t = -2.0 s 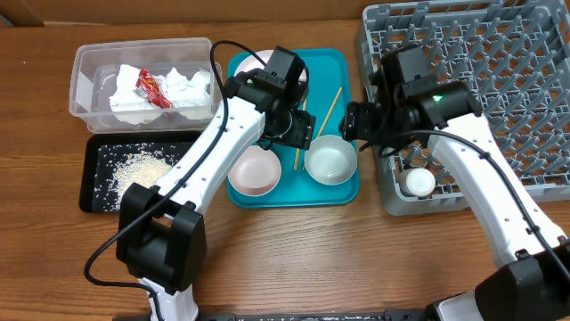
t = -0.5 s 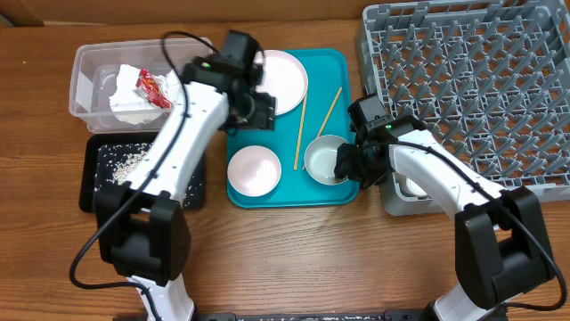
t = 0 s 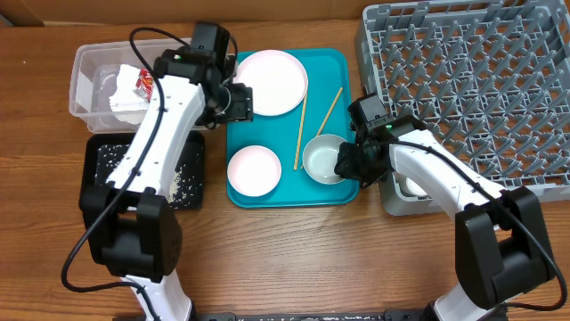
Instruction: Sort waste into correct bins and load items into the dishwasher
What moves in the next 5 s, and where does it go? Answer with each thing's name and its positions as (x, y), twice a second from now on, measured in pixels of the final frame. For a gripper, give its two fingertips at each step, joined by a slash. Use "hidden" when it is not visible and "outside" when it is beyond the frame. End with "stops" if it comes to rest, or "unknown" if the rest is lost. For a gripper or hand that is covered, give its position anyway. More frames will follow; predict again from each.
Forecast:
white bowl: (327, 159) (324, 158) (322, 159) (319, 166) (322, 163) hidden hidden hidden (419, 21) (410, 29) (395, 51)
robot's left gripper: (218, 117)/(249, 114) (182, 111)/(215, 105) (163, 107)/(202, 103) (144, 100)/(193, 96) (138, 100)/(188, 96) stops
robot's right gripper: (342, 174)/(353, 176) (342, 173)/(351, 174) (342, 172)/(350, 173) (347, 171)/(348, 171) (351, 169)/(351, 169) (396, 87)/(397, 87) (444, 10)/(444, 10) (440, 13)/(440, 13) (429, 22)/(429, 22) (414, 32)/(416, 30) (385, 41)/(410, 26)

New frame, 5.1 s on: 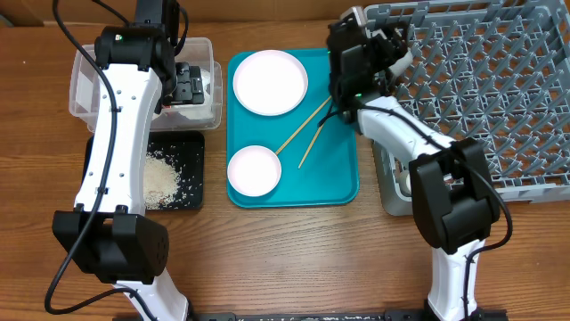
pink bowl: (254, 170) (254, 170) (254, 170) (254, 170) (255, 170) (264, 166) (281, 150) (380, 82) (447, 63) (433, 79) (425, 89)
robot's right gripper: (377, 42)/(403, 26) (348, 52)/(382, 32) (282, 131)/(315, 107) (285, 156)/(308, 153) (280, 160)/(300, 164) (288, 172)/(290, 172) (302, 170)/(302, 170) (442, 92)/(442, 92) (471, 75)/(471, 75) (440, 88)/(440, 88) (440, 93)/(440, 93)

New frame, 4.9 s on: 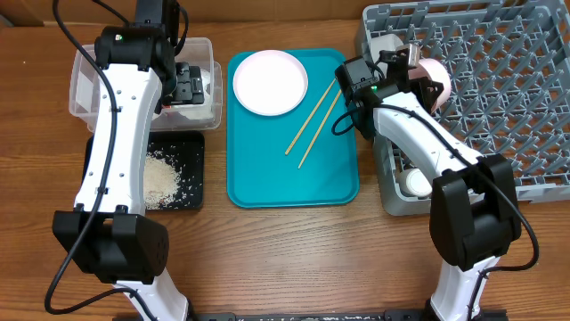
pink bowl: (428, 84) (414, 112) (407, 124) stops
pink plate: (270, 82) (270, 82) (270, 82) (270, 82) (270, 82) (271, 84) (273, 94) (328, 60) (388, 16) hidden (454, 37)
robot's right gripper: (443, 91)/(443, 91) (401, 110)/(426, 99) (343, 78)/(390, 69) (295, 57)/(324, 64) (291, 97)/(307, 104) (295, 108)/(306, 112) (302, 108)/(302, 109) (349, 55)/(349, 55) (483, 9)/(483, 9) (488, 16)/(488, 16) (486, 26)/(486, 26)

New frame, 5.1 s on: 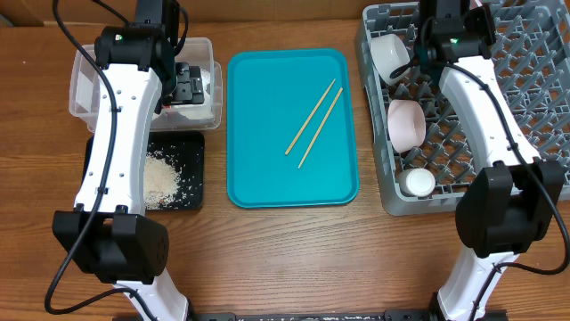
pink plate: (454, 37) (449, 53) (447, 60) stops
wooden chopstick: (321, 128) (321, 128) (321, 128) (321, 128) (321, 128) (321, 128) (322, 129) (320, 141) (357, 120) (431, 109) (472, 108)
robot's right gripper: (488, 26)/(488, 26) (473, 39)/(485, 36) (430, 45)/(480, 45) (312, 64)/(352, 75) (301, 112)/(336, 127) (315, 122)/(331, 129) (322, 131)/(325, 132) (321, 143)/(321, 143) (341, 98)/(341, 98) (480, 82)/(480, 82) (475, 118)/(476, 118)

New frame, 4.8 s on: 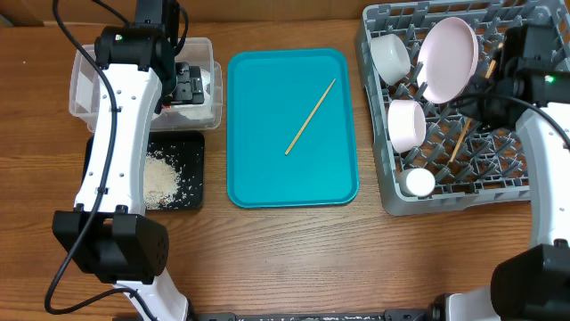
wooden chopstick: (476, 103) (466, 117) (457, 131) (448, 145) (434, 152) hidden (434, 152) stops
robot's right gripper: (475, 107)/(475, 107) (475, 125)/(475, 125) (465, 137)/(465, 137) (446, 135)/(479, 127) (424, 122)/(466, 113) (308, 117)/(347, 108) (271, 117)/(311, 114) (297, 122)/(320, 130) (305, 127)/(317, 131) (309, 136)/(320, 140) (298, 121)/(318, 125)

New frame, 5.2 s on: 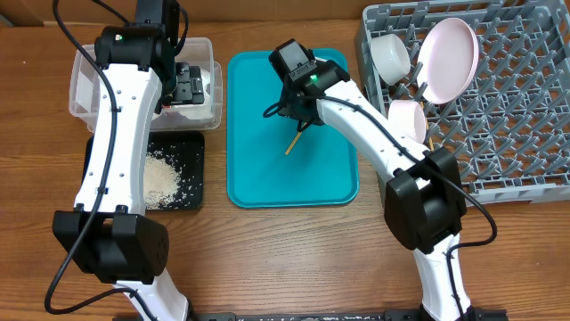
wooden chopstick: (310, 117) (310, 117) (314, 120) (320, 124) (363, 121) (407, 118) (451, 115) (452, 126) (436, 152) stops
robot's right gripper: (291, 109)/(312, 114) (295, 128)/(312, 130) (312, 143)/(318, 143) (321, 147)/(321, 147) (358, 93)/(358, 93) (442, 102)/(442, 101) (458, 142)/(458, 142) (460, 152)/(460, 152) (439, 155)/(486, 145) (417, 121)/(466, 111) (444, 130)/(503, 132)

